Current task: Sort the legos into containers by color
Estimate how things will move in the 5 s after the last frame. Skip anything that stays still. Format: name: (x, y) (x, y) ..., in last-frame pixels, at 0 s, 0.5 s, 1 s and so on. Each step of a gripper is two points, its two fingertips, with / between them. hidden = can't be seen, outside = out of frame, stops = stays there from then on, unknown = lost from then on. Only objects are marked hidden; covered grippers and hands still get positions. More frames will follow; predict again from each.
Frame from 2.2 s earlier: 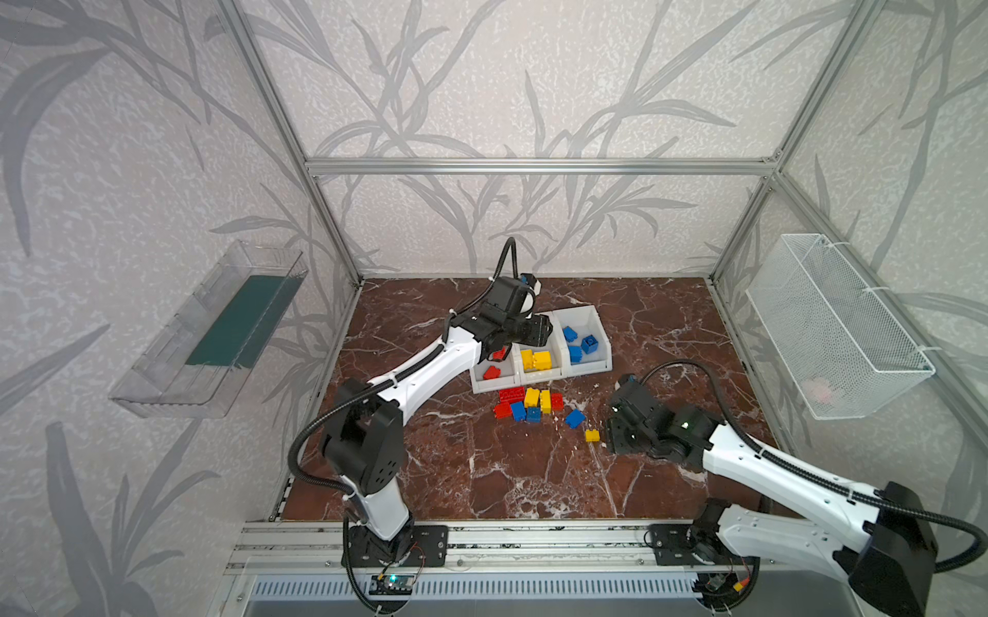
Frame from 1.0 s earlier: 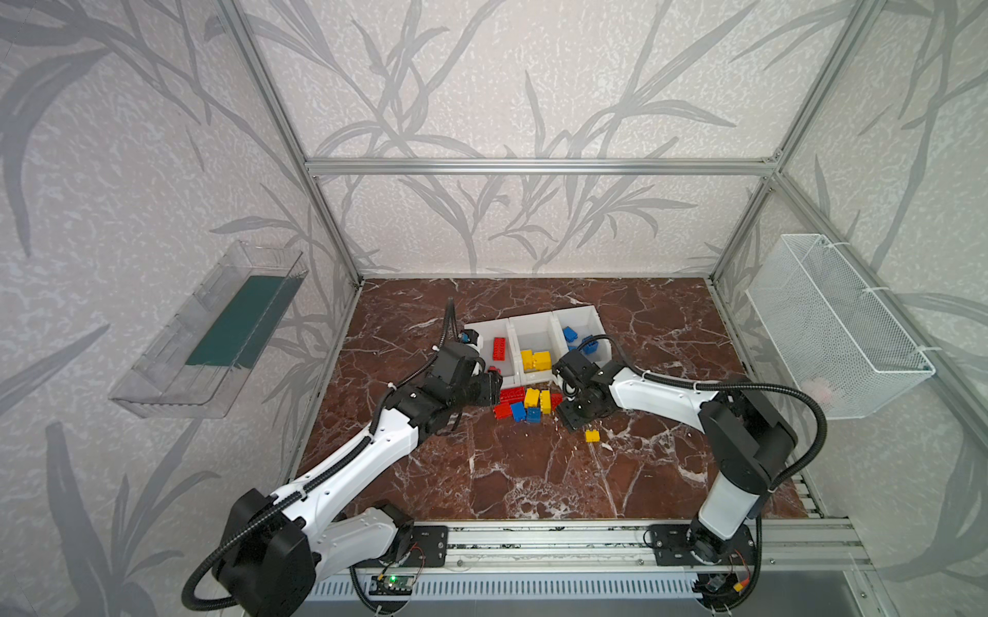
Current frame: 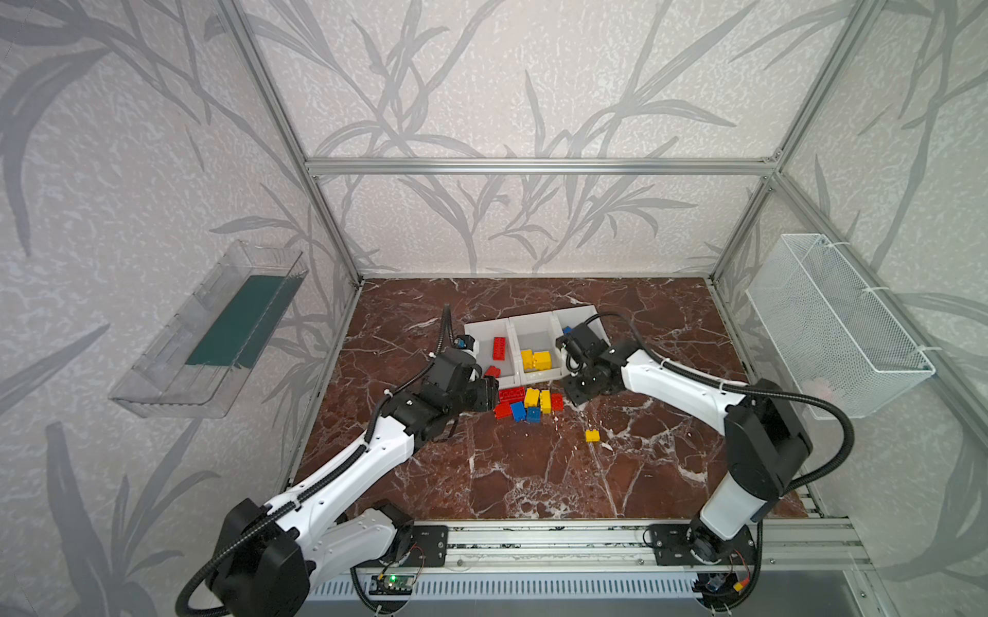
left gripper: (496, 386)/(494, 410) (492, 391)/(491, 417) (490, 396)/(490, 422) (492, 399)/(492, 425) (501, 398)/(500, 423) (529, 395)/(524, 415) (542, 393)/(534, 411) (542, 392)/(535, 410) (546, 391)/(538, 408) (550, 377)/(543, 394) (547, 329)/(543, 345)
right gripper: (565, 389)/(574, 404) (567, 341)/(573, 357) (572, 317)/(577, 334) (582, 325)/(586, 346) (608, 365)/(613, 389) (635, 392)/(638, 419) (649, 403)/(651, 433) stops

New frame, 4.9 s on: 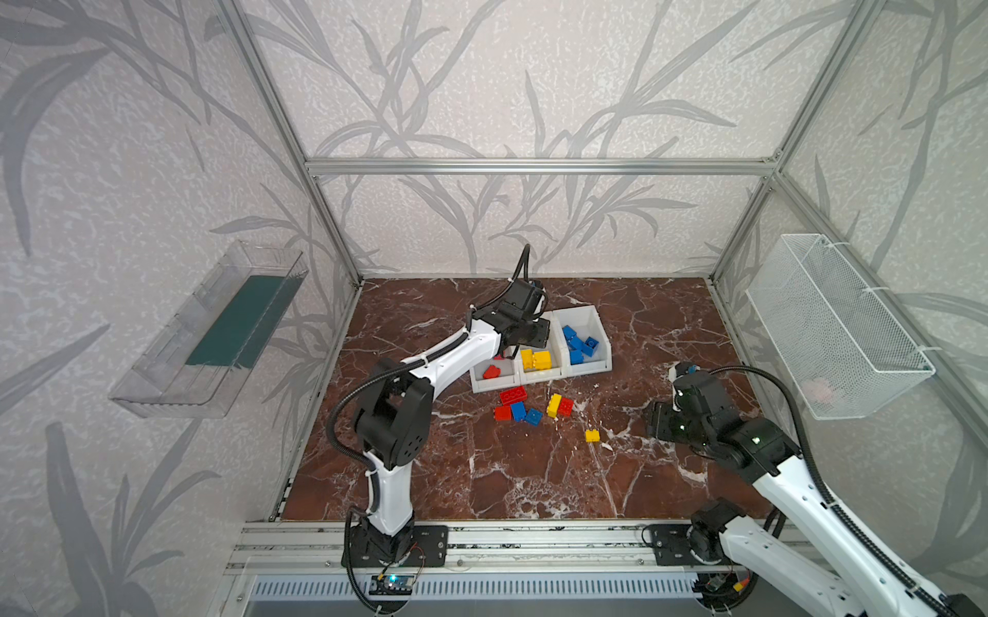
long red lego brick: (513, 395) (513, 395) (513, 395) (513, 395) hidden hidden hidden hidden hidden (492, 360) (489, 355)
left gripper: (546, 330)/(542, 346) (547, 326)/(542, 345) (506, 340)/(504, 362) (471, 378)/(471, 404) (466, 388)/(468, 414) (465, 392)/(466, 418) (465, 395)/(466, 421) (463, 398)/(465, 424) (463, 398)/(465, 424) (464, 398)/(465, 424) (471, 403)/(472, 429)
right gripper: (655, 407)/(653, 438) (652, 408)/(652, 439) (607, 403)/(611, 430) (531, 392)/(539, 412) (505, 391)/(513, 410) (494, 390)/(503, 409) (500, 400)/(508, 416) (491, 387)/(500, 403) (472, 350)/(480, 367) (473, 346)/(483, 368) (506, 354)/(515, 378)

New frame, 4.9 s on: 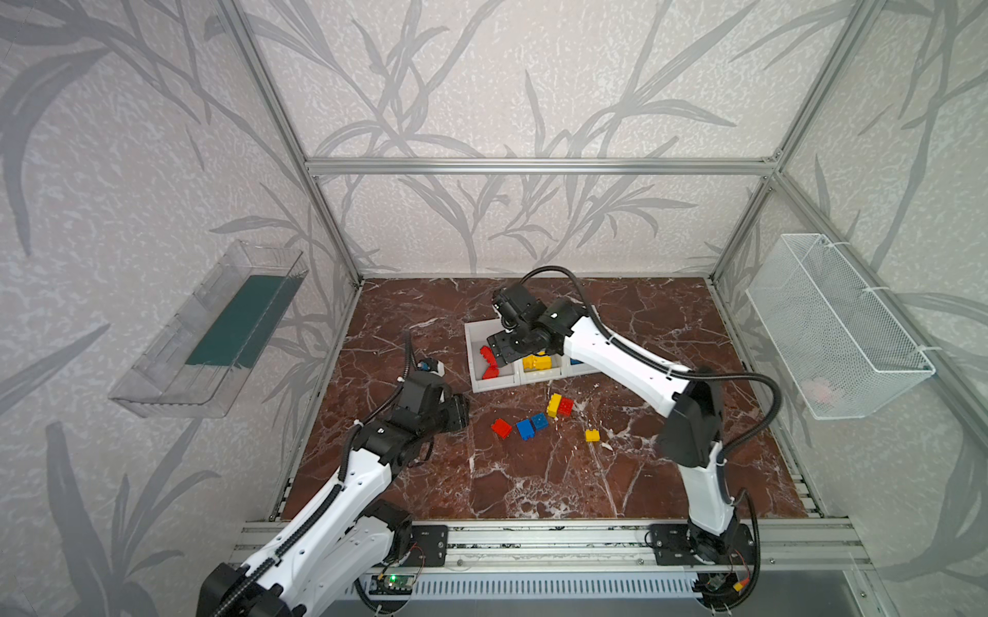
red lego brick: (502, 427) (502, 427) hidden (503, 429) (502, 430) (501, 431) (500, 432) hidden hidden (488, 369) (488, 369)
left gripper: (466, 400)/(468, 426) (489, 415)/(488, 441) (505, 420)/(502, 444) (513, 414)/(508, 436) (514, 413)/(508, 433) (514, 414)/(507, 433) (515, 407)/(507, 424) (517, 358)/(513, 375) (508, 342)/(505, 362) (496, 342)/(494, 365) (479, 366)/(479, 390)
right gripper: (489, 342)/(499, 366) (574, 402)/(580, 427) (611, 422)/(613, 449) (620, 424)/(620, 452) (621, 425)/(621, 453) (621, 425)/(621, 454) (621, 426)/(621, 455) (621, 426)/(621, 455) (622, 427)/(622, 455) (603, 418)/(605, 444) (556, 395)/(561, 417)

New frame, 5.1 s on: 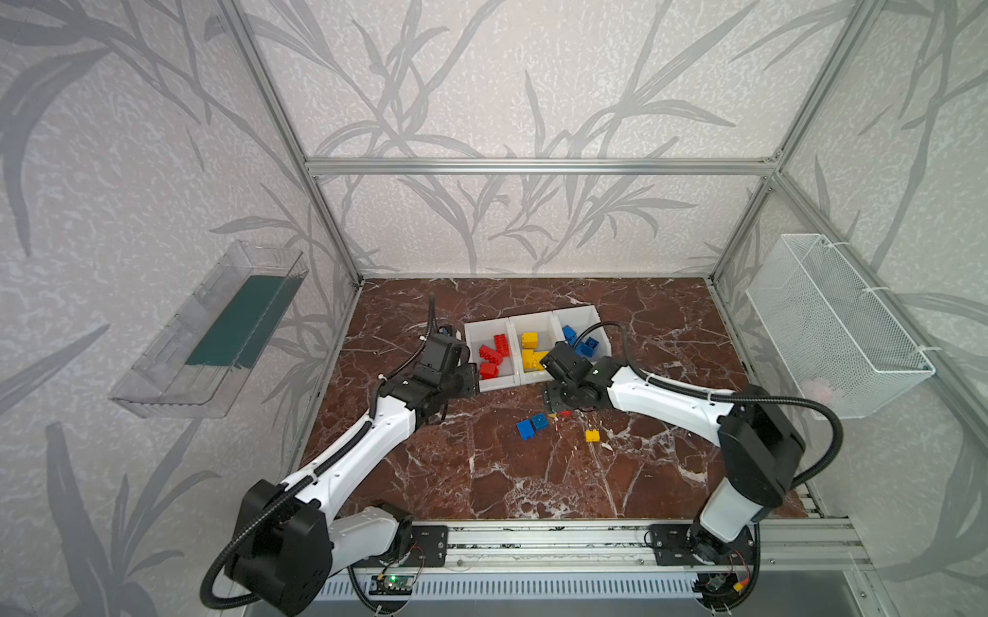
yellow lego brick: (554, 404) (554, 404) hidden hidden hidden hidden hidden hidden (540, 347) stops
left gripper: (476, 370)/(476, 395) (472, 379)/(472, 406) (472, 379)/(472, 406) (471, 382)/(471, 408) (471, 388)/(471, 414) (471, 390)/(471, 416) (475, 393)/(474, 419) (484, 400)/(483, 426) (496, 410)/(494, 436) (520, 427)/(515, 450) (531, 420)/(526, 441)
right gripper: (546, 390)/(553, 412) (537, 390)/(545, 410) (539, 395)/(548, 412) (534, 391)/(542, 408) (529, 340)/(535, 357) (526, 327)/(533, 346) (535, 337)/(542, 358) (564, 353)/(570, 375) (594, 372)/(599, 396) (622, 400)/(625, 429) (628, 405)/(630, 434)

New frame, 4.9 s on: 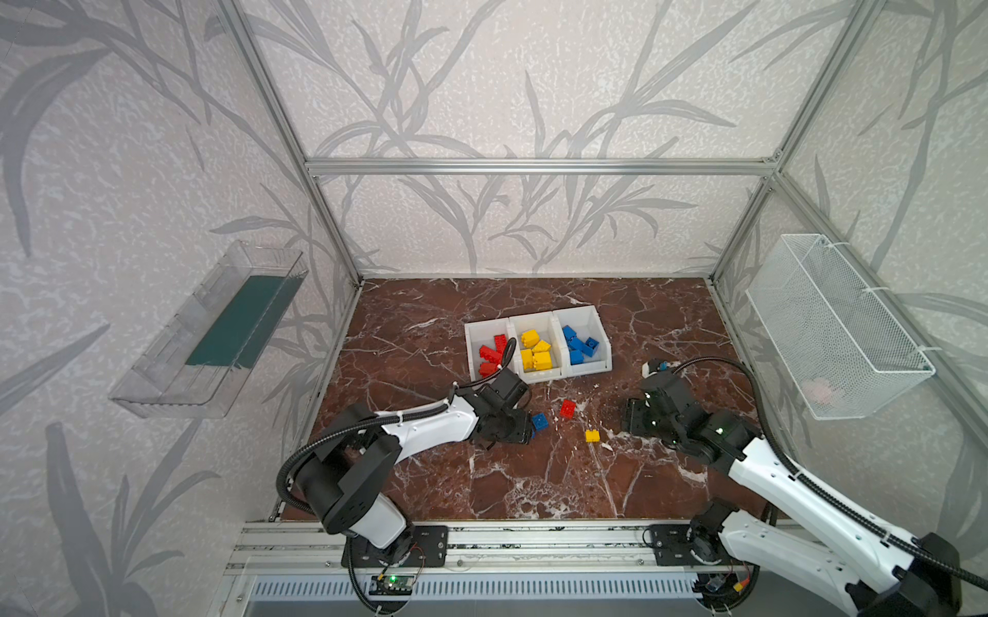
blue lego brick: hidden (525, 429) (525, 429) hidden hidden hidden hidden (571, 332) stops
left gripper: (529, 421)/(525, 443) (536, 415)/(529, 437) (536, 415)/(529, 437) (534, 423)/(528, 440) (533, 424)/(527, 441) (560, 377)/(554, 394) (586, 329)/(580, 345) (594, 313)/(587, 331) (568, 323)/(563, 345) (518, 348)/(514, 371) (485, 374)/(483, 399)
right gripper: (628, 404)/(630, 433) (628, 409)/(630, 438) (630, 409)/(630, 438) (631, 413)/(631, 443) (634, 416)/(634, 445) (635, 417)/(635, 447) (632, 421)/(633, 450) (626, 427)/(628, 455) (616, 426)/(620, 453) (595, 423)/(601, 447) (578, 422)/(586, 443)

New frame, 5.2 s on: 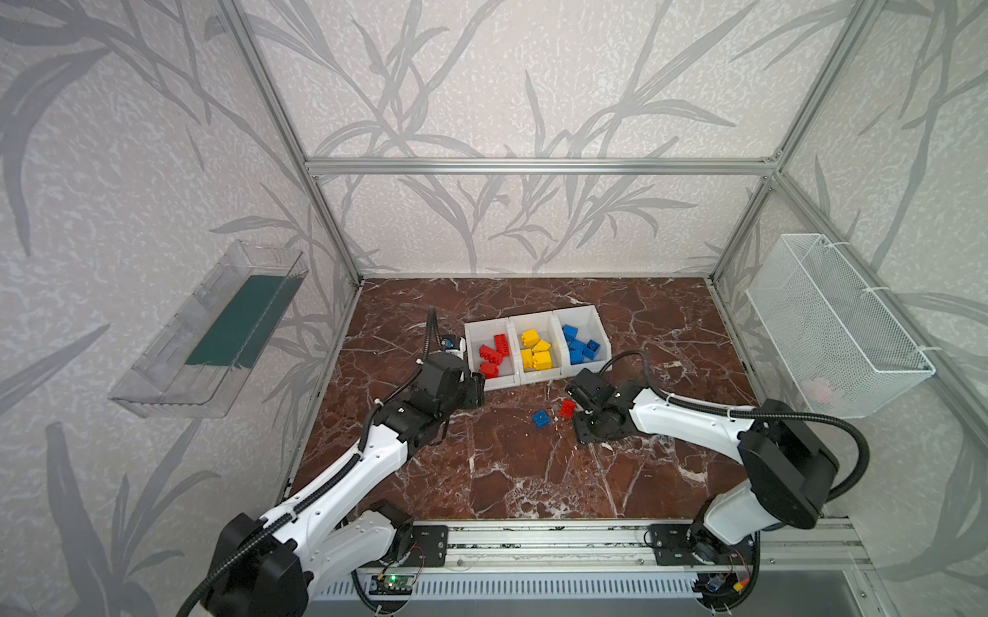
left gripper: (482, 381)/(480, 407) (483, 383)/(482, 407) (479, 386)/(477, 413) (476, 393)/(474, 421) (477, 396)/(475, 424) (487, 398)/(484, 425) (511, 402)/(505, 426) (537, 411)/(527, 430) (559, 404)/(547, 419) (575, 372)/(564, 386) (591, 340)/(582, 354)
right gripper: (576, 423)/(584, 443) (573, 424)/(580, 440) (531, 338)/(537, 355) (527, 330)/(535, 350) (542, 336)/(550, 356) (588, 370)/(593, 394) (625, 403)/(628, 431) (629, 408)/(631, 436) (634, 411)/(635, 441) (639, 414)/(640, 444) (644, 416)/(644, 447)

